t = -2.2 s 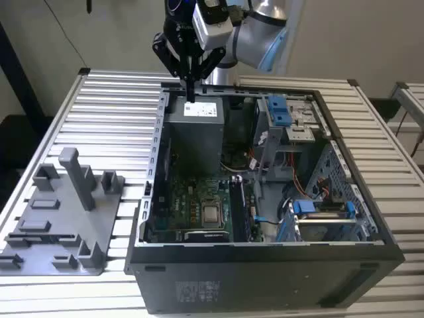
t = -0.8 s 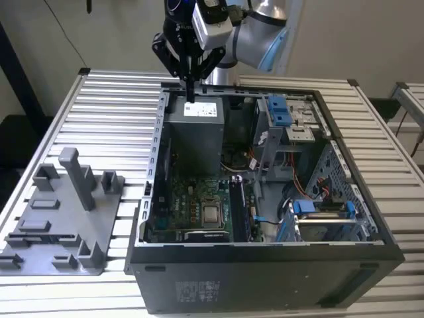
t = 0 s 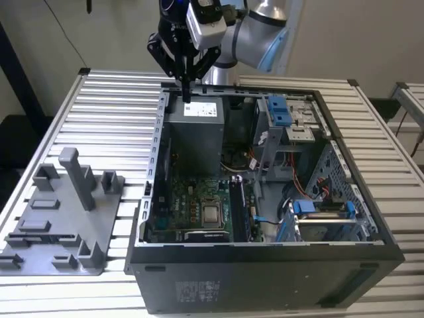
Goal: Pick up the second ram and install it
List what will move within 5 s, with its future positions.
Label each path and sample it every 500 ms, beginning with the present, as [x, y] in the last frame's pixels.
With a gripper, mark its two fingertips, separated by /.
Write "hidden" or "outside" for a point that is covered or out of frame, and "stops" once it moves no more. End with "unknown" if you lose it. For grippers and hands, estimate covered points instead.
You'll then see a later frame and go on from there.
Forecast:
gripper: [179, 115]/[179, 115] [175, 115]/[175, 115] [171, 116]/[171, 116] [167, 116]/[167, 116] [162, 116]/[161, 116] [156, 116]/[155, 116] [149, 116]/[149, 116] [143, 117]/[143, 117] [137, 117]/[137, 117] [130, 117]/[130, 117] [122, 118]/[122, 118]

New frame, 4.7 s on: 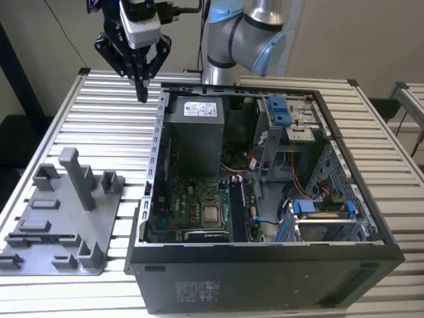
gripper: [127, 117]/[127, 117] [119, 118]/[118, 118] [113, 119]/[112, 119] [106, 119]/[106, 119] [99, 121]/[99, 121] [91, 122]/[90, 122] [82, 123]/[82, 123] [73, 124]/[73, 124] [64, 125]/[64, 125] [56, 126]/[55, 126] [47, 128]/[46, 128]

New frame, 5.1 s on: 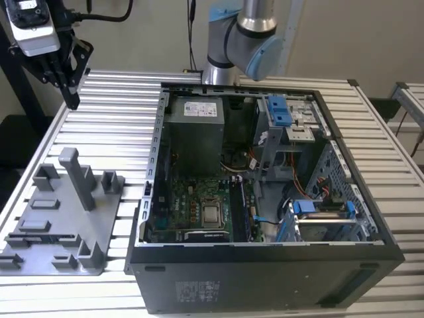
gripper: [45, 128]/[45, 128] [36, 129]/[35, 129] [27, 130]/[26, 130] [18, 131]/[17, 131] [10, 132]/[10, 132] [10, 132]/[9, 132] [9, 132]/[9, 132] [8, 136]/[7, 136] [5, 142]/[4, 142] [1, 148]/[1, 148] outside

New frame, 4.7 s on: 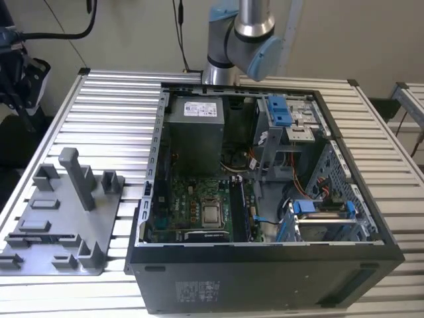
gripper: [0, 150]/outside outside outside outside outside outside outside stops

